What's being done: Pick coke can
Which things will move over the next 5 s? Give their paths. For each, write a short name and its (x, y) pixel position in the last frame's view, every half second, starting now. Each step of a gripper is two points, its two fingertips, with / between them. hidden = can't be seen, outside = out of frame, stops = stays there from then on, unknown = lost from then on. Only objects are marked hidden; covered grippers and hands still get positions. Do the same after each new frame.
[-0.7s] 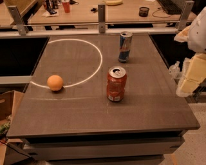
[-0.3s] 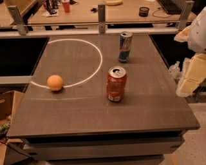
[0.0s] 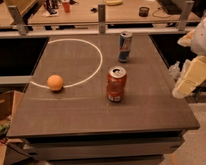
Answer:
robot gripper: (176, 95)/(179, 42) (169, 108)/(187, 67) (164, 108)/(186, 75) (160, 103)/(180, 71) (159, 98)/(173, 58) (156, 101)/(169, 60) (145, 108)/(158, 65) (133, 114)/(146, 68) (122, 115)/(134, 70) (114, 116)/(124, 70) (109, 111)/(118, 70)

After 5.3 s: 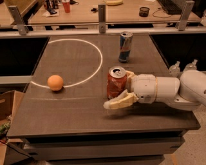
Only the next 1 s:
red coke can: (117, 84) (114, 83) (115, 76)
robot gripper: (105, 106)/(114, 70) (101, 92)/(106, 70) (102, 82)/(105, 67)

